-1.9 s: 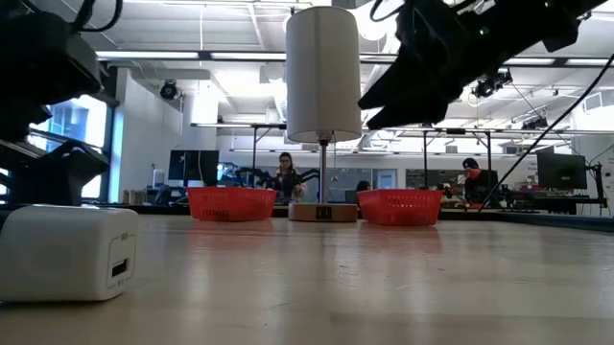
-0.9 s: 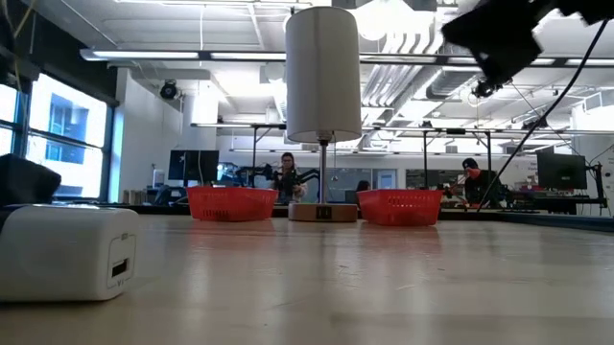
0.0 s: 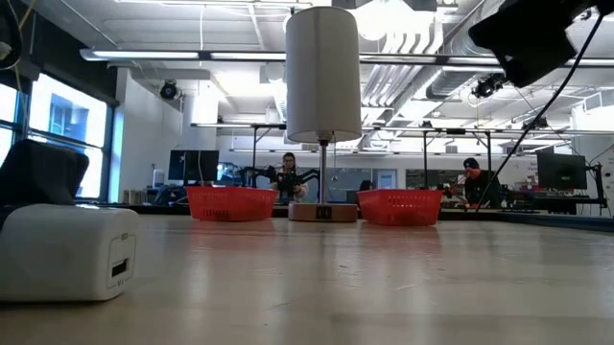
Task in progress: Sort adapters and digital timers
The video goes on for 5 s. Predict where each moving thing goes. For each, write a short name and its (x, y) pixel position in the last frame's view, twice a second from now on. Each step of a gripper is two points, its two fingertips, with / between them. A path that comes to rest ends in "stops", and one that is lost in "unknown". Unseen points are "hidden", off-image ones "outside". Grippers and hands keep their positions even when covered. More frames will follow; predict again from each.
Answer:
white USB power adapter: (65, 253) (65, 253) (70, 253) (90, 250) (126, 229) (182, 152) (283, 66) (346, 45) (371, 67) (379, 77) (380, 77)
robot's left gripper: (96, 280)/outside (175, 264)/(22, 330) (180, 272)/(57, 323) (164, 278)/(87, 309) (170, 269)/(134, 285) (233, 163)/(205, 175) (325, 41)/(333, 50) (364, 64)/(377, 70) (387, 80)/(400, 87) (395, 89)/(407, 97) (395, 88)/(407, 97)
robot's right gripper: outside/(475, 34) outside/(460, 74) outside/(467, 73) outside/(467, 73) outside/(497, 67) outside/(505, 77) outside/(433, 84) (400, 19)/(407, 98) (378, 31)/(389, 105) (359, 39)/(371, 108) (364, 60)/(368, 90)

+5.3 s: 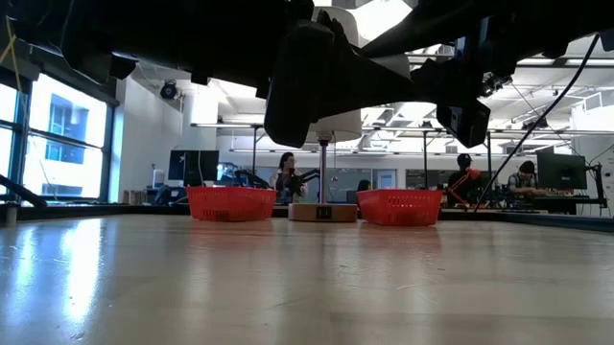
white USB power adapter: (381, 76) (390, 83) (392, 98) (400, 99) (422, 33) hidden hidden hidden hidden hidden hidden
robot's left gripper: (396, 85)/(406, 95) (395, 62)/(409, 74) (392, 42)/(411, 39) outside outside outside outside outside outside outside outside
robot's right gripper: (365, 62)/(368, 91) (369, 77)/(373, 102) (370, 83)/(374, 107) (379, 108)/(384, 124) (407, 8)/(406, 33) outside/(411, 5) outside outside outside outside outside

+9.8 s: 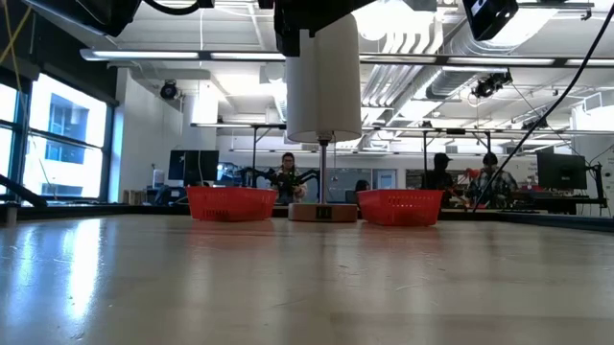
white USB power adapter: hidden (468, 1) (479, 72) (459, 112) (437, 129) (419, 127) (406, 144) (399, 171) (395, 189) hidden hidden
robot's left gripper: outside outside (388, 41)/outside (371, 75)/(402, 19) (358, 35)/outside (354, 80)/(377, 42) (320, 85)/(333, 58) (305, 88)/(317, 62) (309, 89)/(317, 73) (308, 94)/(322, 74) (308, 90)/(319, 70)
robot's right gripper: outside outside (482, 76)/(473, 90) (460, 107)/(463, 114) (432, 145)/(437, 145) (420, 122)/(425, 121) (407, 147)/(412, 146) (392, 170)/(396, 169) (392, 189)/(398, 185) (393, 189)/(402, 183) (396, 185)/(404, 182)

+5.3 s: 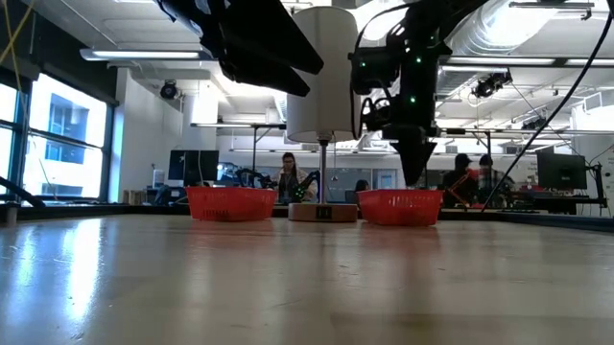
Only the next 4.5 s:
robot's left gripper: (307, 90)/(319, 69) (309, 92)/(322, 77) (310, 60)/(310, 60) (244, 17)/(244, 17) (180, 46)/(180, 46) (150, 60)/(150, 60) (114, 52)/(114, 52) (119, 88)/(119, 88) (131, 104)/(131, 104) (140, 109)/(140, 109)
robot's right gripper: (411, 185)/(415, 182) (411, 168)/(411, 168) (430, 97)/(430, 97) (487, 54)/(487, 54) outside (486, 15)/(486, 15) (488, 51)/(488, 51) (489, 50)/(489, 50) (490, 69)/(490, 69) (472, 105)/(472, 105)

